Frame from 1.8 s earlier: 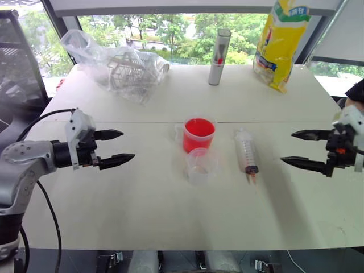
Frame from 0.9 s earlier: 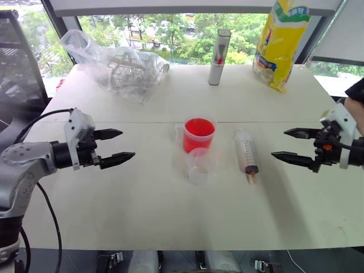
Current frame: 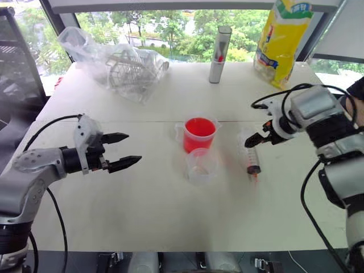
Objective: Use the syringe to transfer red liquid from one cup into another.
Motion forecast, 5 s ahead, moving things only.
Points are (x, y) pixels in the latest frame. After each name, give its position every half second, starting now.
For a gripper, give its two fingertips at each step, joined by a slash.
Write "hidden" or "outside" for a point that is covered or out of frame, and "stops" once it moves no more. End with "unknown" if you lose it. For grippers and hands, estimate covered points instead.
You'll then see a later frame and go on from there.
clear plastic syringe: (246, 152) (246, 152) (233, 124) (220, 96) (208, 85) (199, 100) (195, 107) (196, 107) (196, 106) (198, 103) (198, 101)
left gripper: (129, 136)/(142, 157) (126, 137)/(140, 158) (128, 112)/(144, 133) (131, 87)/(147, 109) (141, 69)/(156, 94) (164, 64)/(177, 88) (179, 65)/(189, 83) (191, 70)/(197, 80) (199, 73)/(203, 77) (201, 68)/(205, 72) (201, 63)/(206, 68)
right gripper: (250, 138)/(245, 146) (246, 143)/(239, 151) (233, 115)/(223, 123) (219, 87)/(207, 95) (208, 79)/(195, 85) (199, 93)/(186, 100) (196, 99)/(183, 106) (196, 100)/(184, 107) (196, 100)/(184, 108) (198, 96)/(185, 104) (198, 95)/(185, 102)

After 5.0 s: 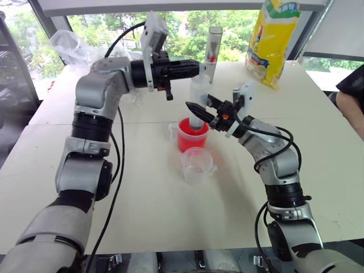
clear plastic syringe: (198, 101) (198, 102) (192, 105) (195, 95) (209, 94) (212, 108) (208, 129) (207, 129) (207, 129) (205, 130) (202, 132)
left gripper: (201, 63)/(206, 68) (200, 61)/(205, 66) (188, 51)/(200, 69) (154, 53)/(168, 72) (155, 57)/(169, 74) (174, 60)/(185, 79) (198, 62)/(206, 86) (206, 76)/(210, 93) (218, 86)/(219, 95) (215, 91)/(217, 96) (212, 97)/(213, 100)
right gripper: (198, 95)/(185, 102) (197, 98)/(184, 105) (191, 102)/(179, 110) (195, 92)/(182, 100) (208, 94)/(191, 104) (211, 108)/(195, 118) (206, 127)/(193, 136) (206, 127)/(192, 136) (206, 126)/(192, 135) (204, 127)/(190, 136) (202, 128)/(188, 138)

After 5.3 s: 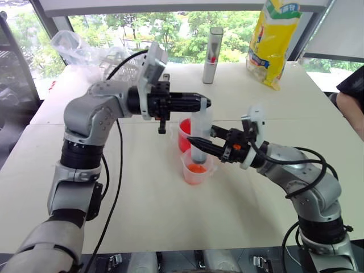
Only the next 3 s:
clear plastic syringe: (200, 135) (201, 133) (203, 127) (211, 101) (236, 112) (249, 141) (249, 150)
left gripper: (210, 101)/(211, 104) (205, 91)/(209, 106) (185, 77)/(193, 103) (153, 86)/(164, 107) (154, 106)/(166, 128) (152, 115)/(164, 138) (152, 118)/(164, 142)
right gripper: (200, 128)/(187, 138) (201, 127)/(187, 136) (203, 122)/(188, 132) (211, 95)/(196, 105) (232, 102)/(221, 110) (241, 131)/(234, 137) (244, 134)/(238, 140)

